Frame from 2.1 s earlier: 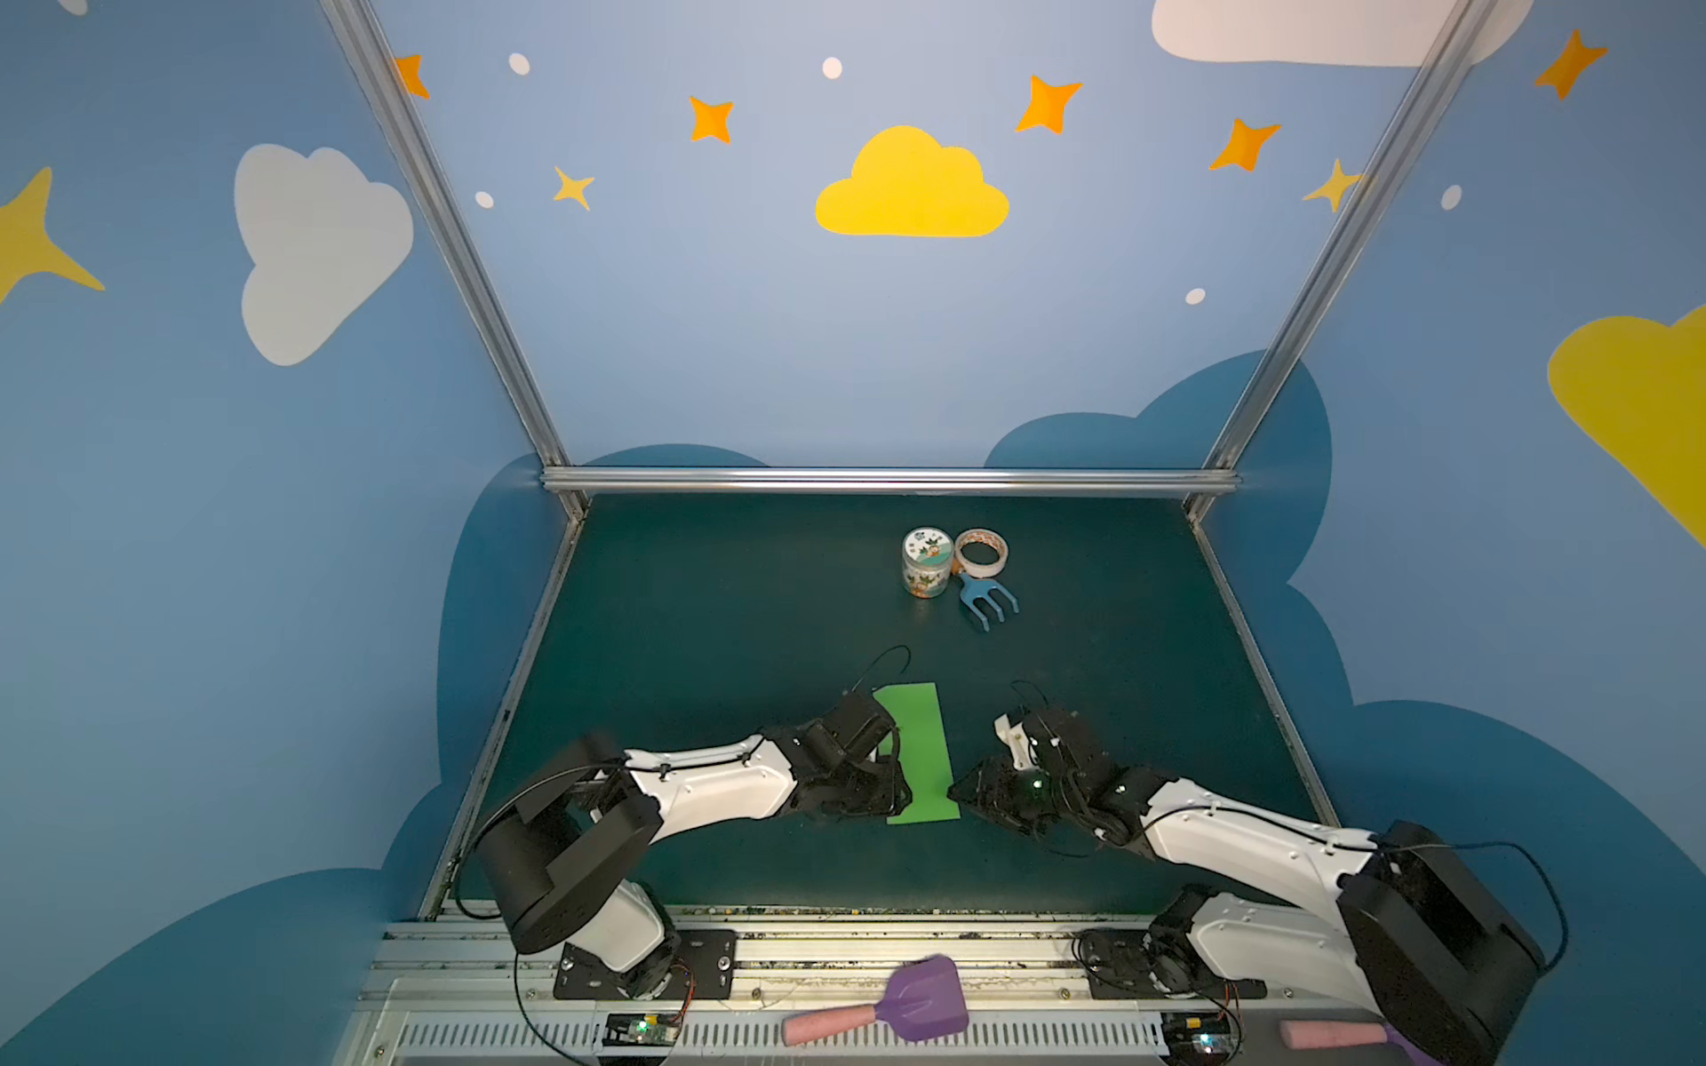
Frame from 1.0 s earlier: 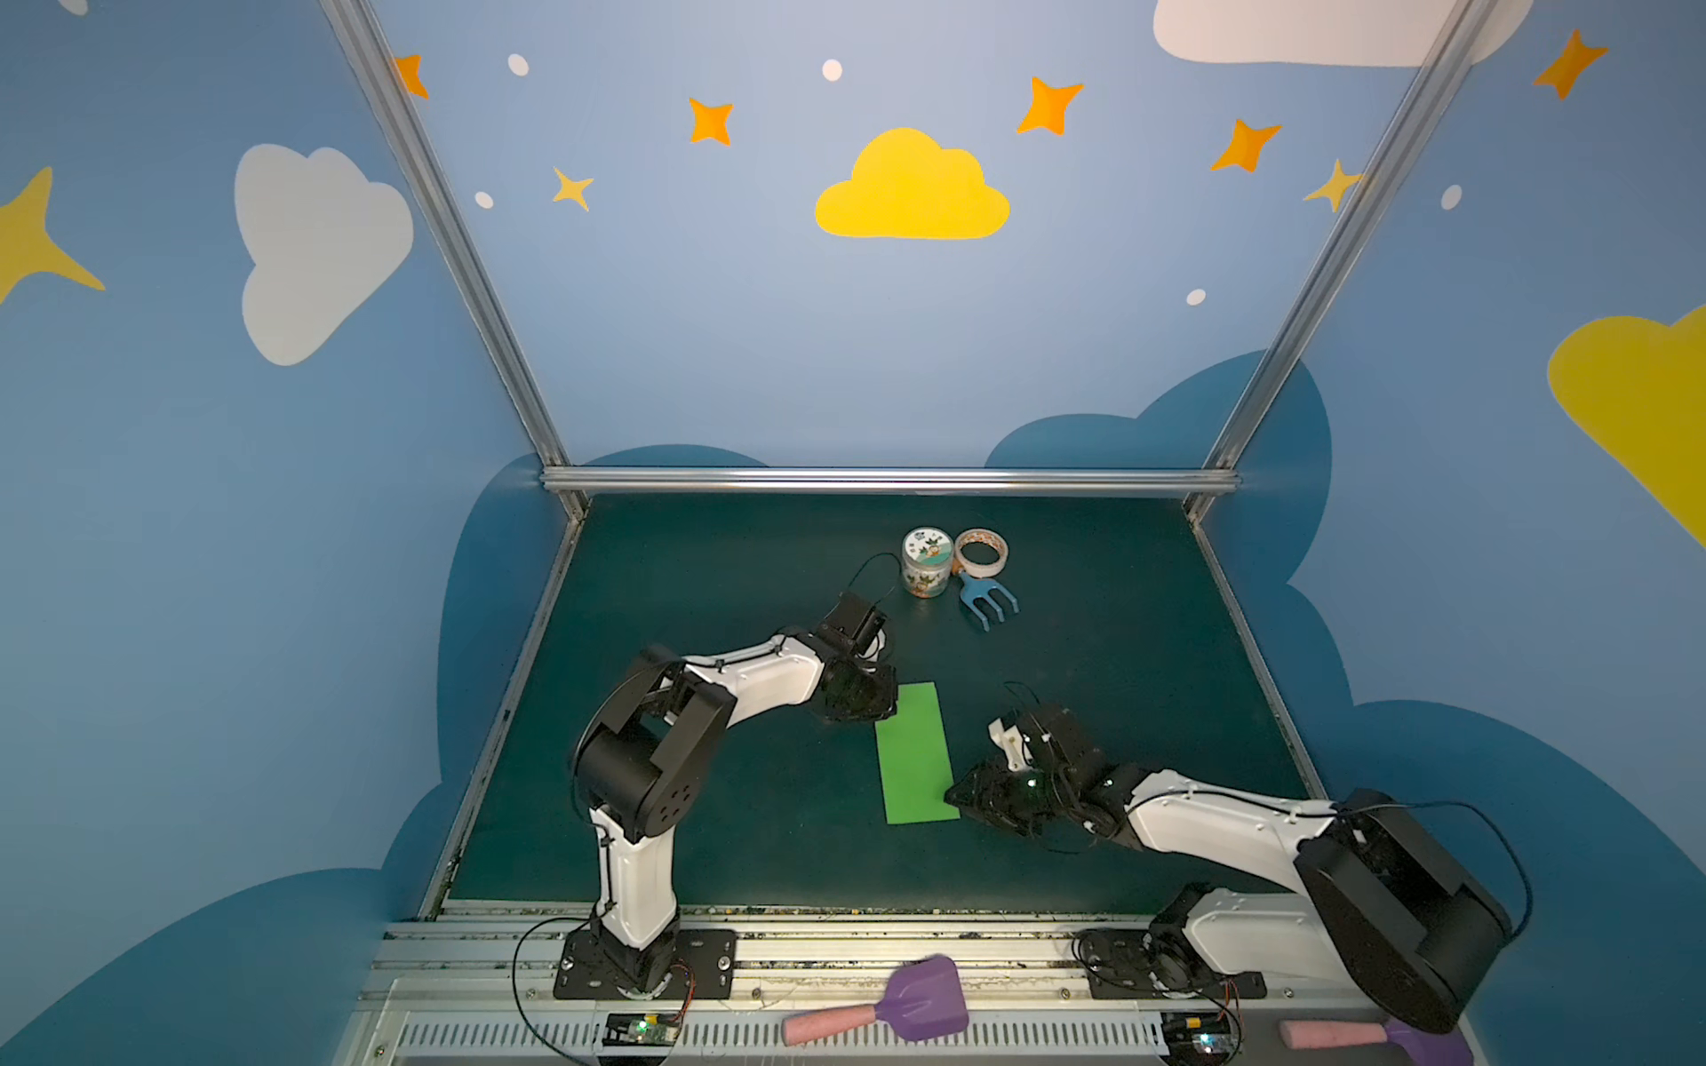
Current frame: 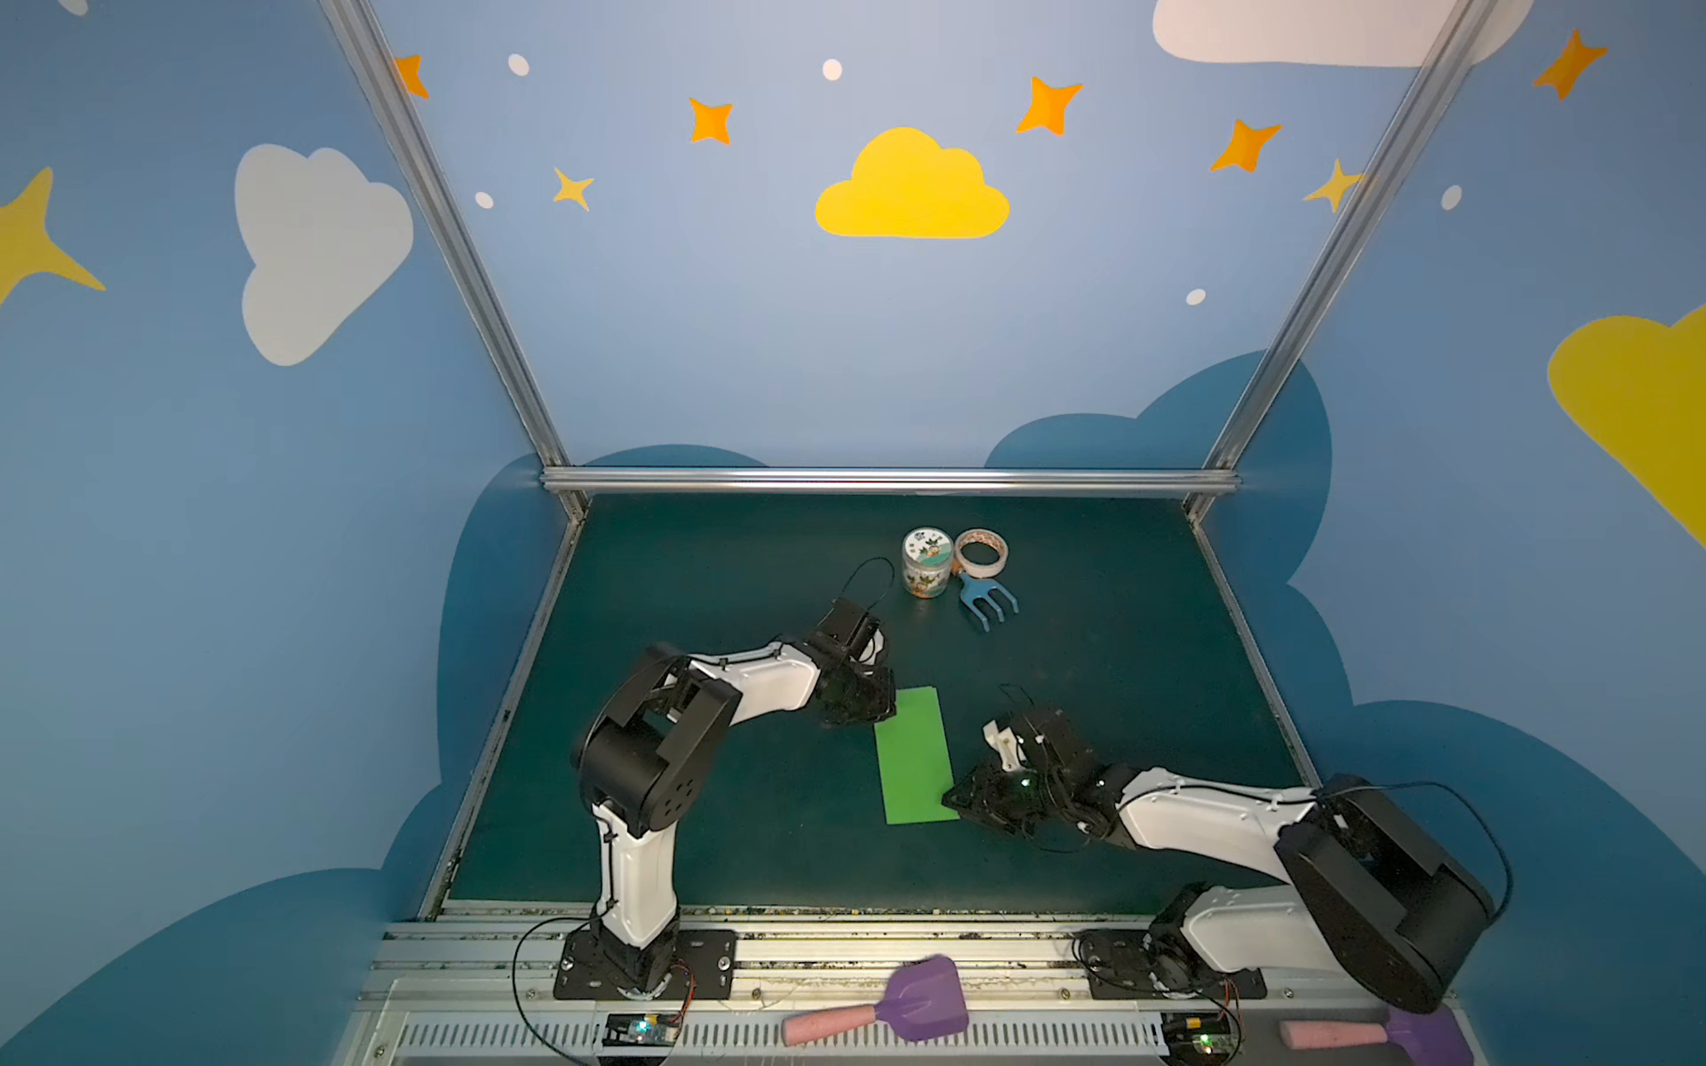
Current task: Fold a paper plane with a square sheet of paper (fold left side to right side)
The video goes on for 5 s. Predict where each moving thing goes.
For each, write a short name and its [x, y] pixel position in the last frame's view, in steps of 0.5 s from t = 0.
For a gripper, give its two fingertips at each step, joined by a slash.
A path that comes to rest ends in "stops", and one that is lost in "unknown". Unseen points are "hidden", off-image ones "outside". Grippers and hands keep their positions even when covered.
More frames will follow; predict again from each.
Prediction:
left gripper: [896, 706]/[888, 717] [896, 706]/[888, 717] [896, 706]/[888, 717] [896, 706]/[888, 717] [896, 706]/[888, 717] [896, 706]/[888, 717] [896, 706]/[888, 717] [896, 706]/[888, 717] [896, 706]/[888, 717] [889, 702]/[881, 712] [891, 776]/[883, 787]
right gripper: [941, 797]/[954, 810] [943, 799]/[952, 809] [949, 805]/[954, 813] [927, 782]/[932, 790] [905, 765]/[910, 773] stops

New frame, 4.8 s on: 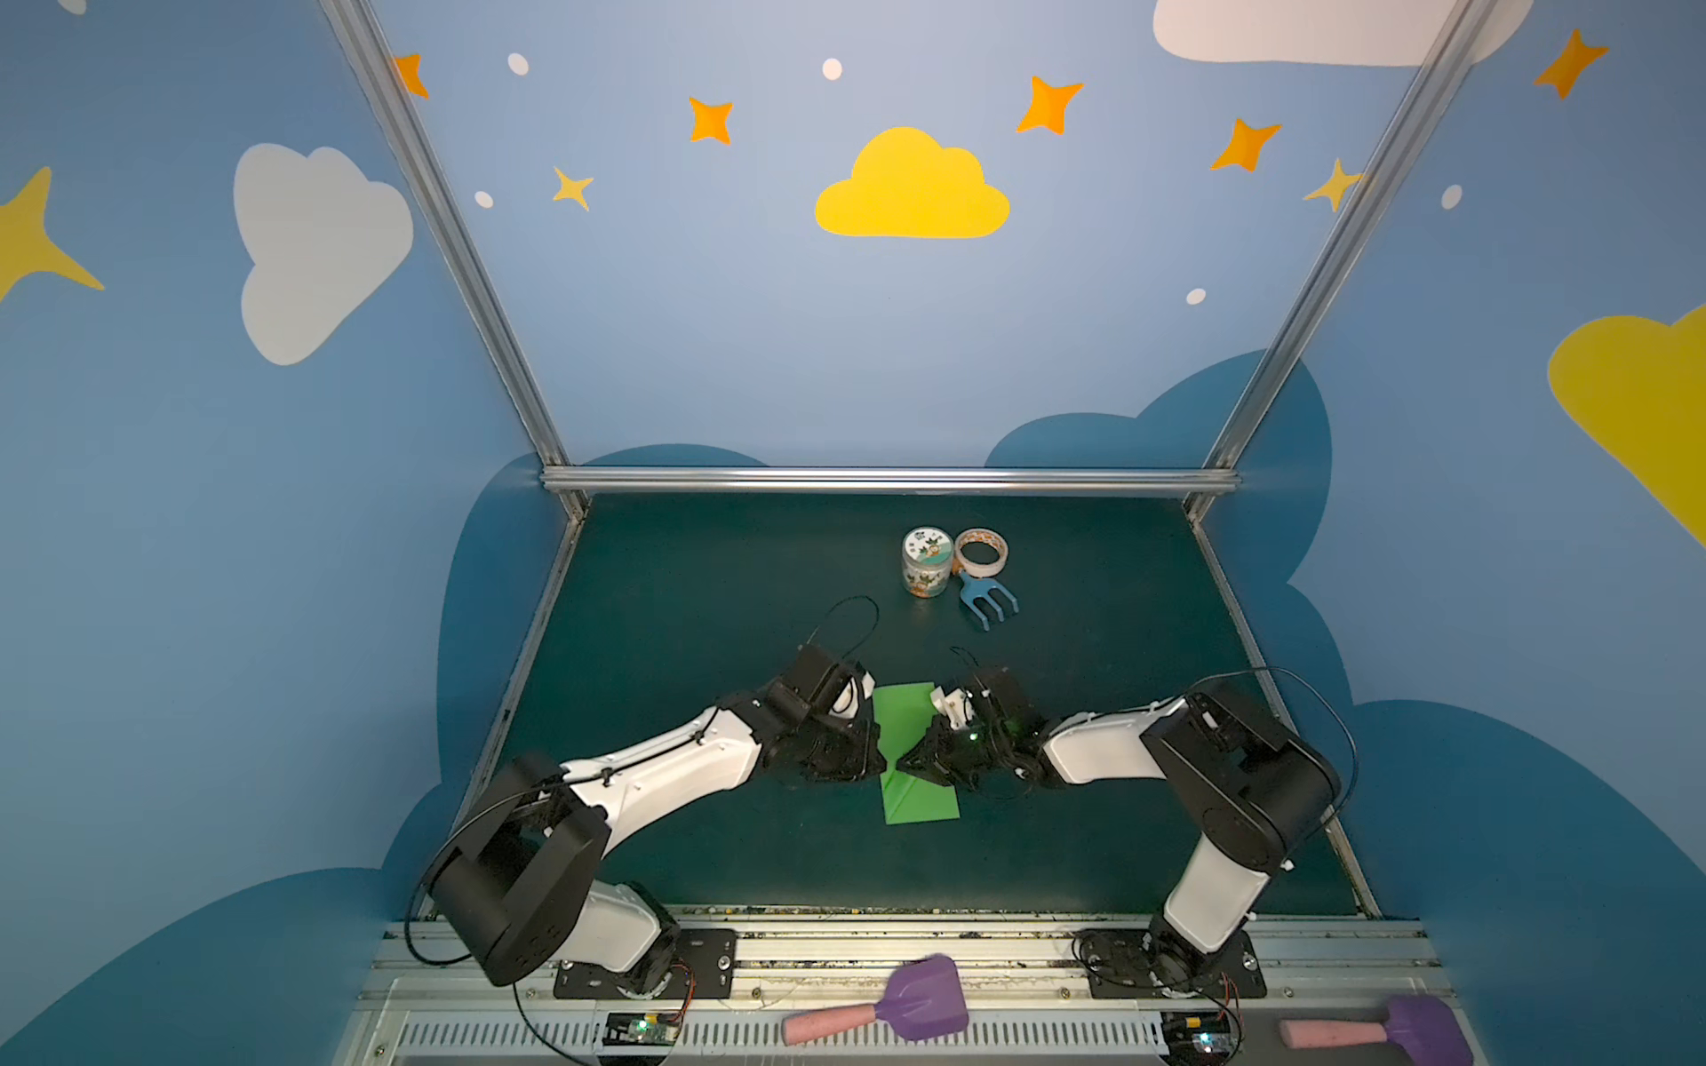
left gripper: [885, 762]/[877, 773] [901, 797]/[893, 807] [904, 797]/[896, 807] [900, 798]/[892, 809] [898, 799]/[890, 810] [898, 799]/[890, 810] [898, 799]/[890, 810] [898, 799]/[890, 810] [910, 785]/[902, 794] [924, 769]/[916, 778] [916, 784]/[908, 794]

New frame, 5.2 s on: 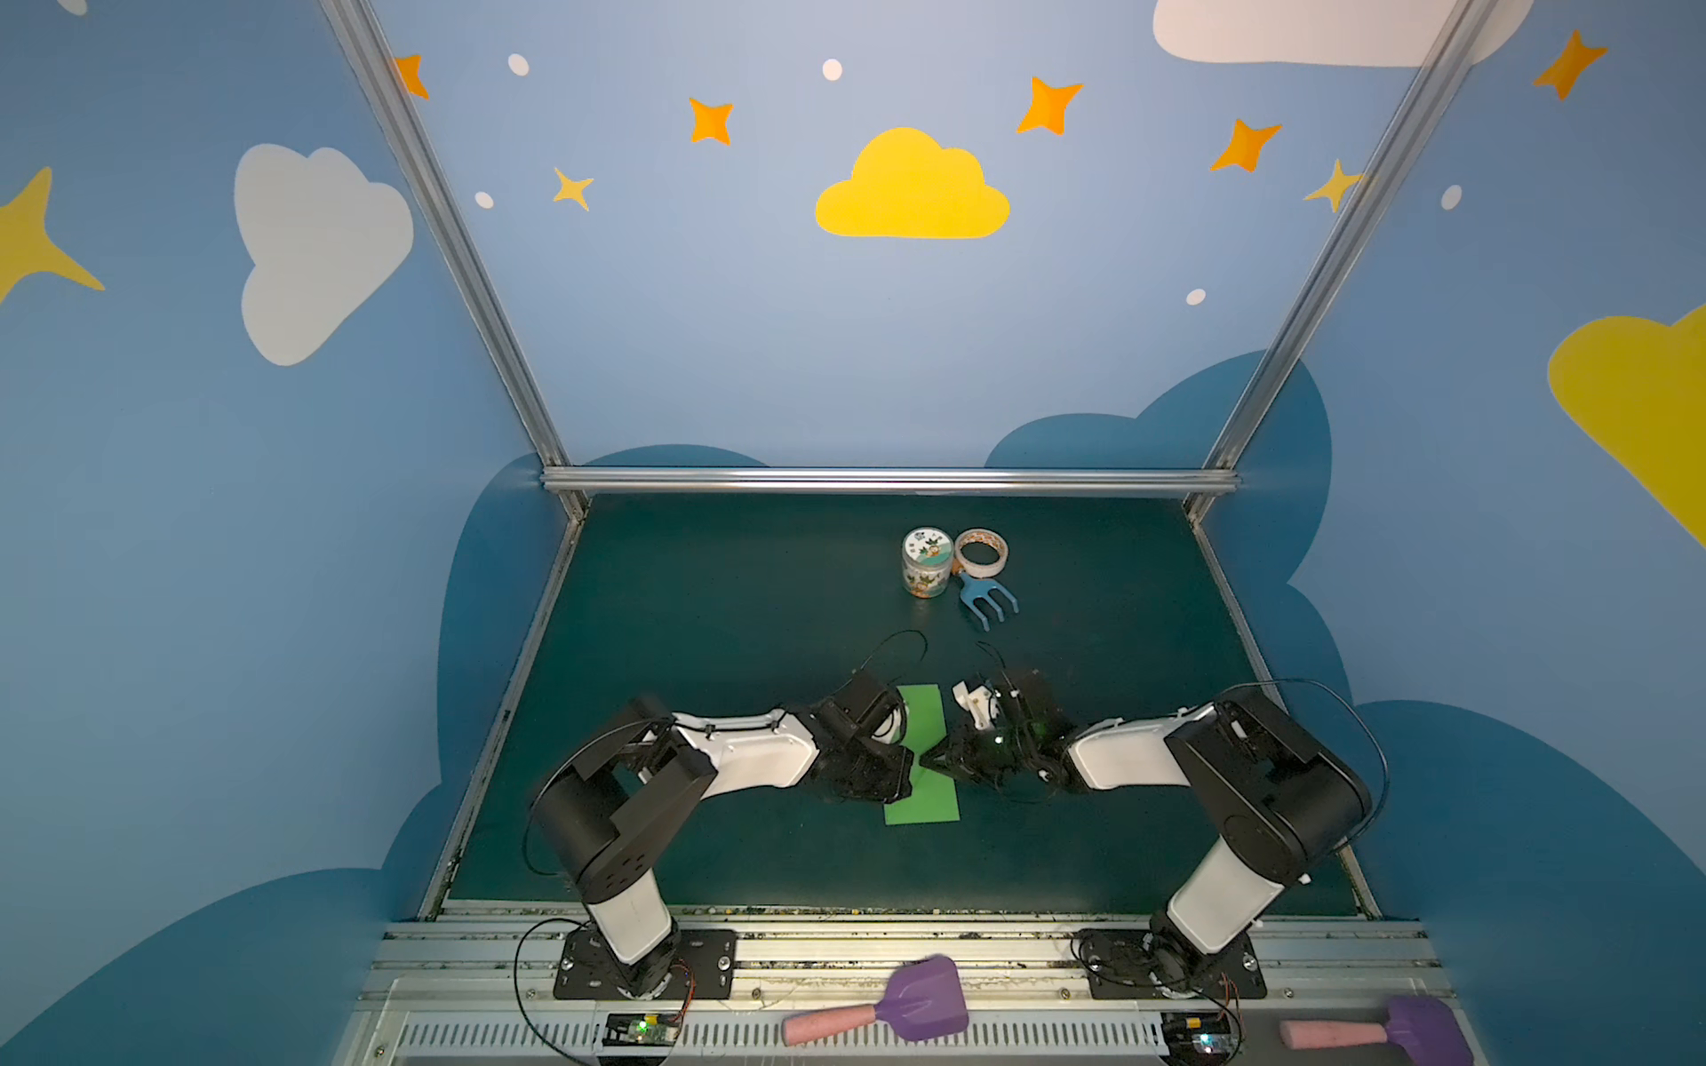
left gripper: [912, 789]/[904, 799] [885, 823]/[877, 834] [917, 786]/[909, 797] [914, 788]/[906, 799] stops

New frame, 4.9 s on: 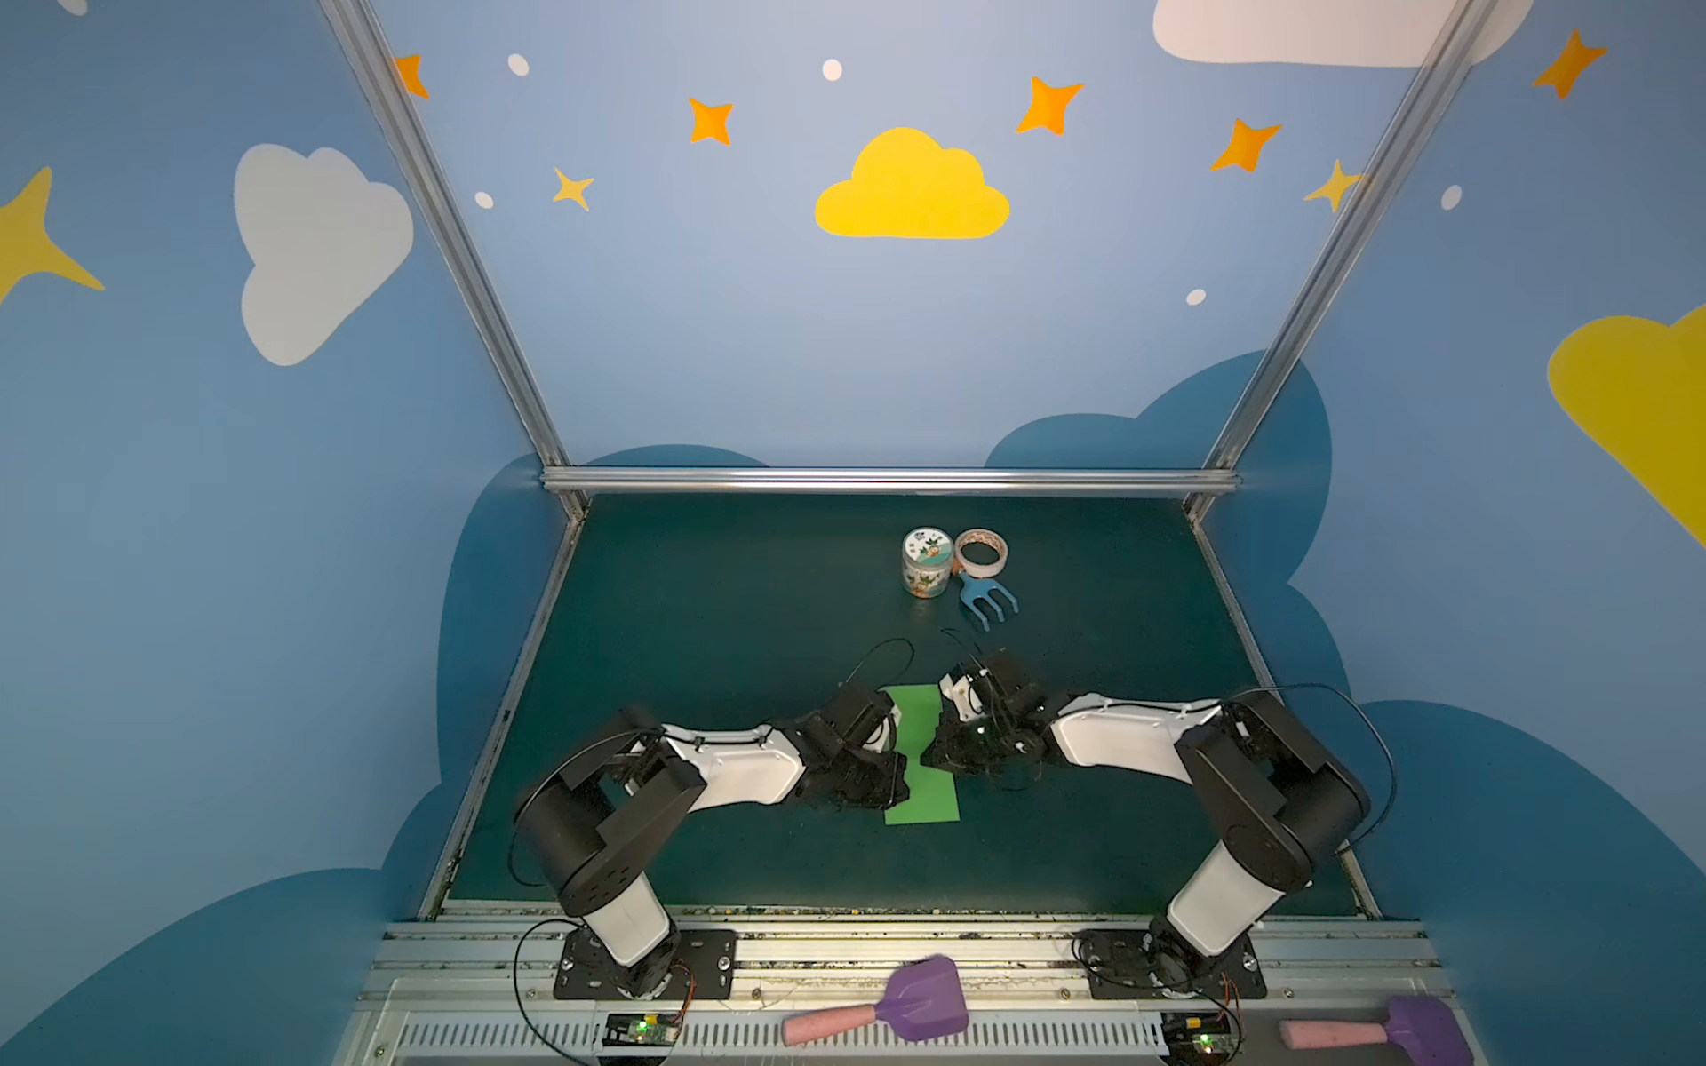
green paper sheet: [914, 754] [914, 754] [914, 754] [914, 754] [914, 754] [914, 754] [914, 752] [916, 753] [918, 755] [954, 728] [1012, 709]
left gripper: [909, 792]/[901, 802] [896, 820]/[888, 831] [902, 777]/[894, 788] [897, 765]/[889, 776] [896, 765]/[888, 776] [896, 765]/[888, 776] [896, 765]/[888, 776] [896, 763]/[888, 773] [896, 759]/[888, 770] [872, 720]/[865, 731] [823, 664]/[818, 678]
right gripper: [920, 757]/[925, 765] [920, 757]/[925, 765] [920, 757]/[925, 765] [920, 757]/[925, 765] [962, 742]/[972, 754] [962, 777]/[973, 792] [931, 791]/[949, 809] [923, 778]/[940, 796] [932, 765]/[944, 776] [970, 732]/[977, 740] [999, 717]/[1008, 728]

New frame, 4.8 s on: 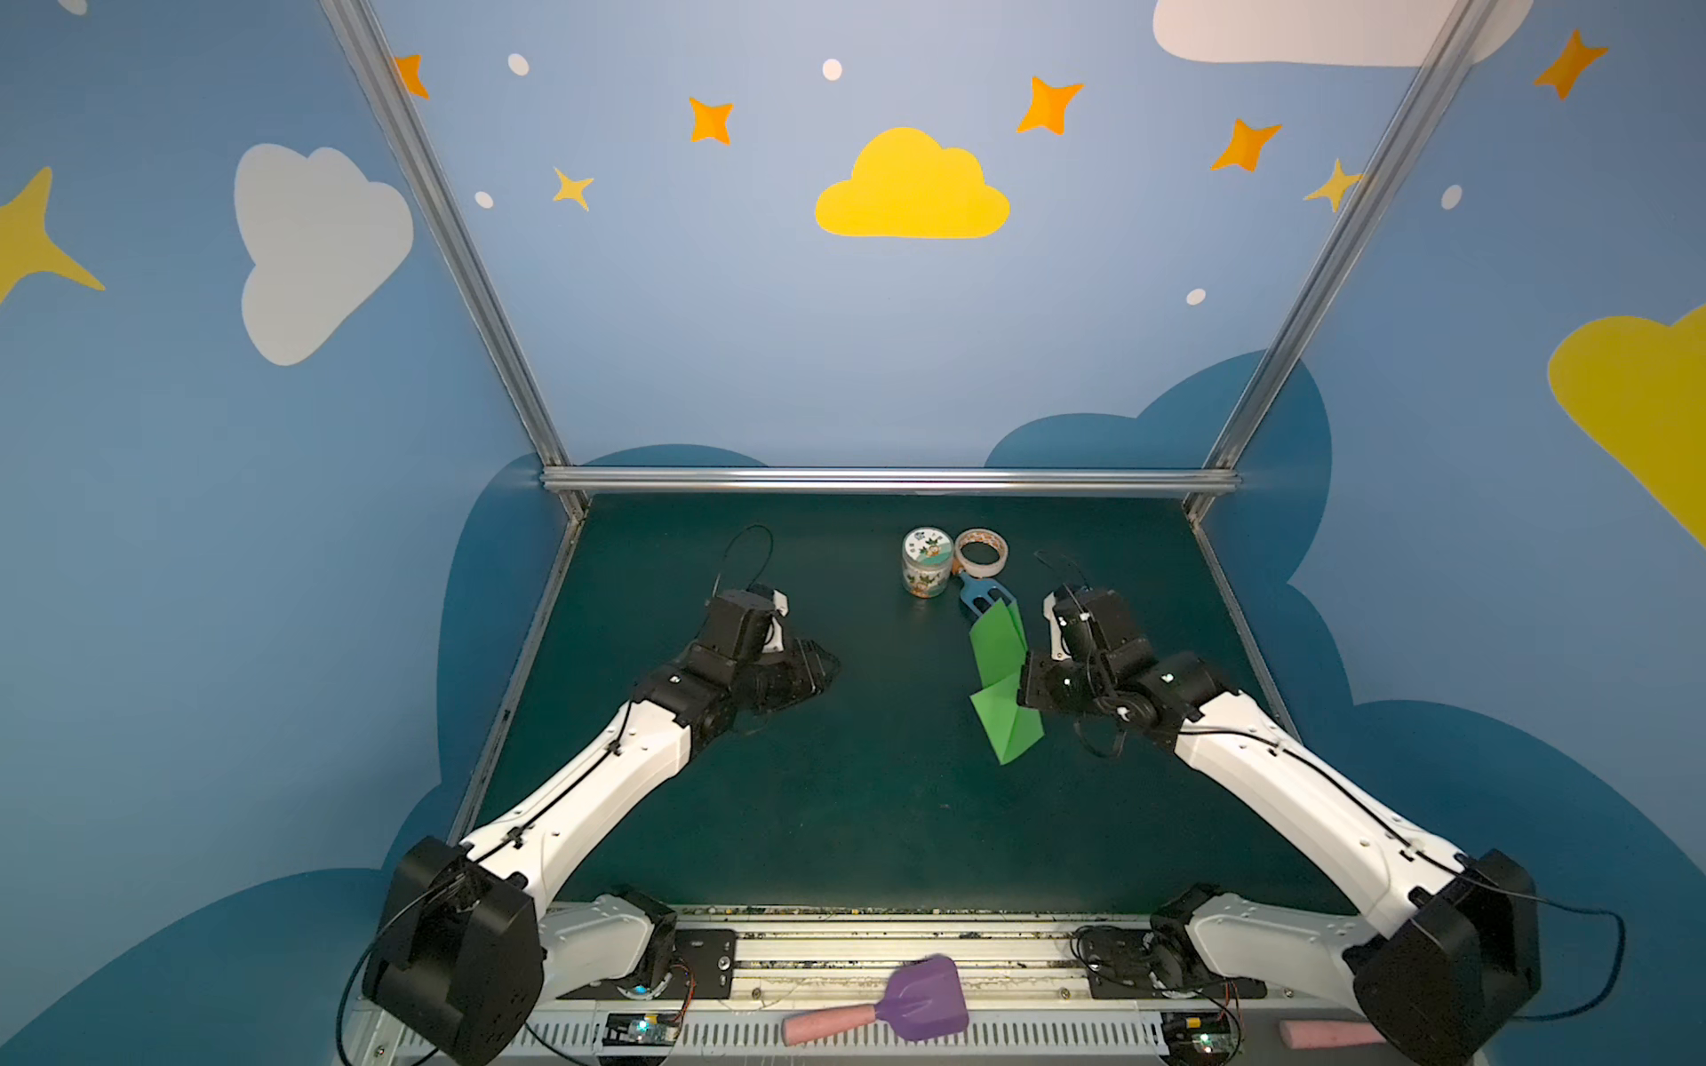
green paper sheet: [1005, 685] [1024, 746] [954, 760] stops
left gripper: [837, 664]/[832, 677] [802, 664]/[797, 680] [797, 664]/[792, 680] [826, 680]/[821, 698] [869, 702]/[861, 720] [909, 725]/[901, 742] [940, 743]/[930, 757] [959, 748]/[948, 760] [964, 725]/[954, 736] [956, 715]/[946, 726] [936, 728]/[928, 738]
right gripper: [1018, 696]/[1024, 704] [970, 749]/[984, 765] [882, 781]/[893, 794] [981, 749]/[989, 757] [979, 756]/[985, 764] stops

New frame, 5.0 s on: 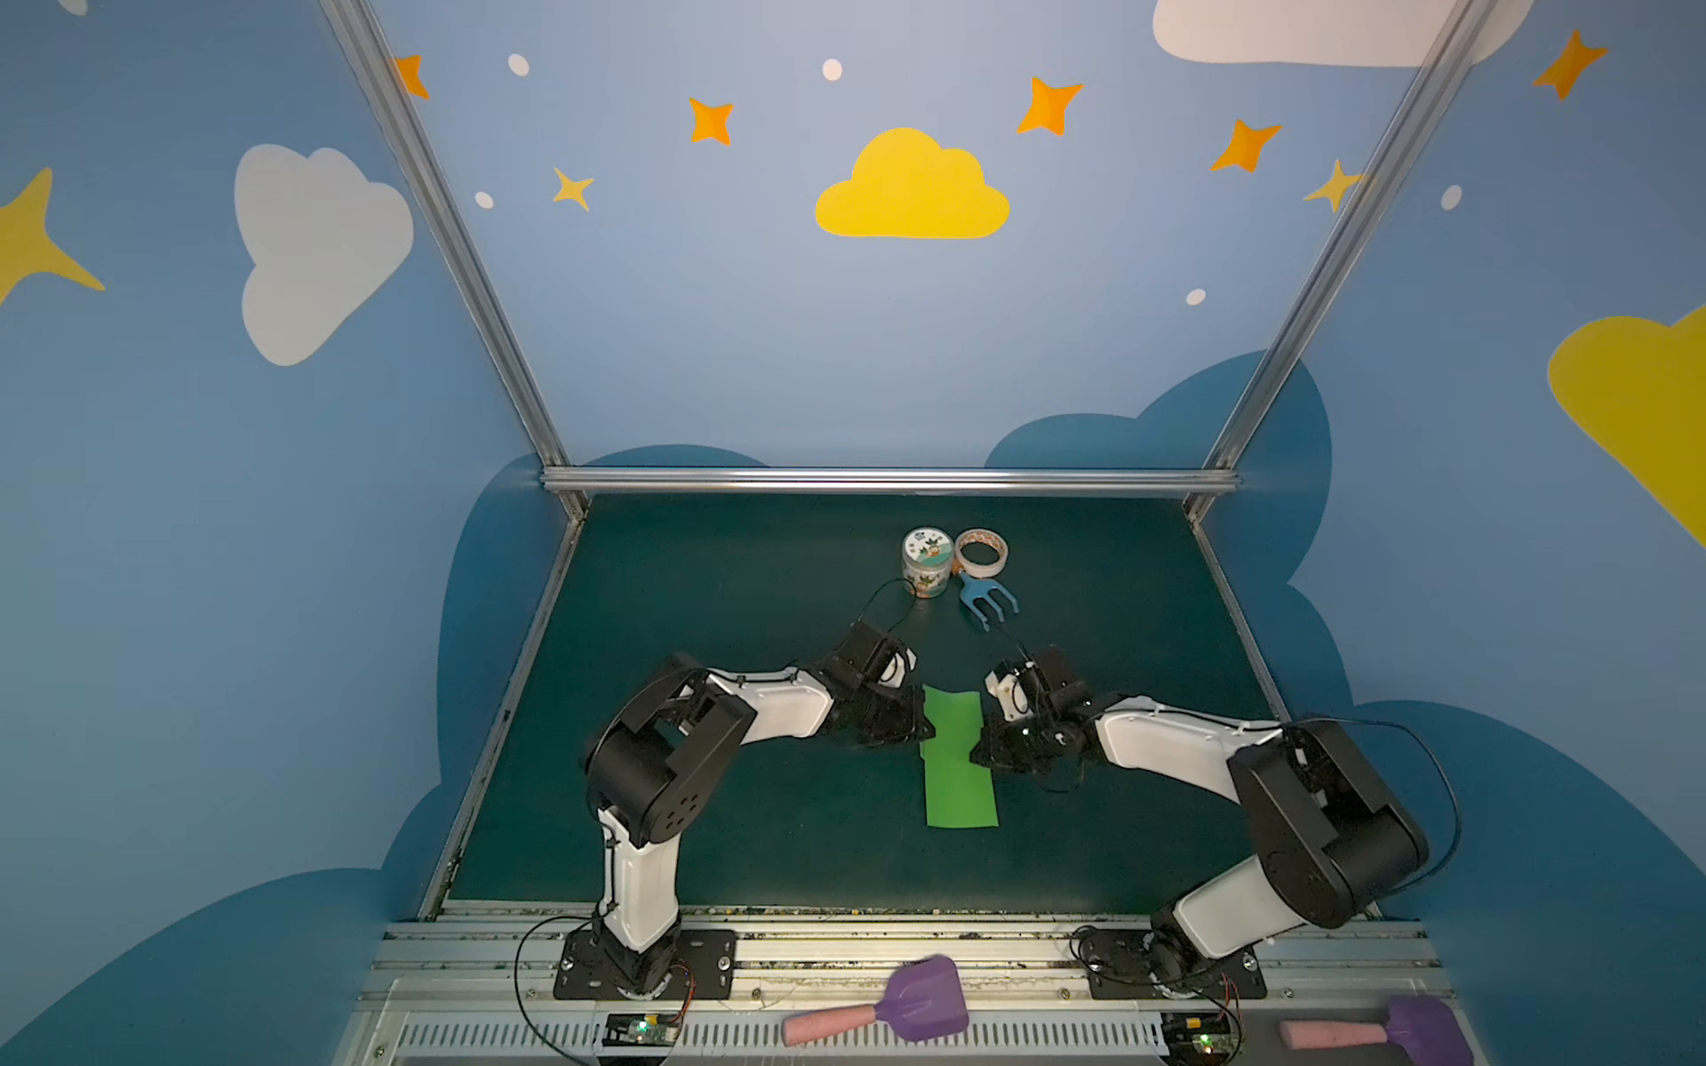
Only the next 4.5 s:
green paper sheet: [957, 760] [930, 762] stops
left gripper: [936, 728]/[928, 738] [909, 730]/[901, 741] [904, 732]/[896, 743] [901, 733]/[893, 744] [899, 732]/[891, 742] [896, 727]/[888, 737] [898, 719]/[889, 728] stops
right gripper: [970, 754]/[976, 762] [933, 778]/[946, 792] [895, 826]/[910, 841] [875, 853]/[891, 869] [883, 847]/[898, 863] [889, 840]/[902, 856] [892, 834]/[905, 850] [895, 827]/[908, 843] [909, 807]/[922, 823] [919, 790]/[931, 806]

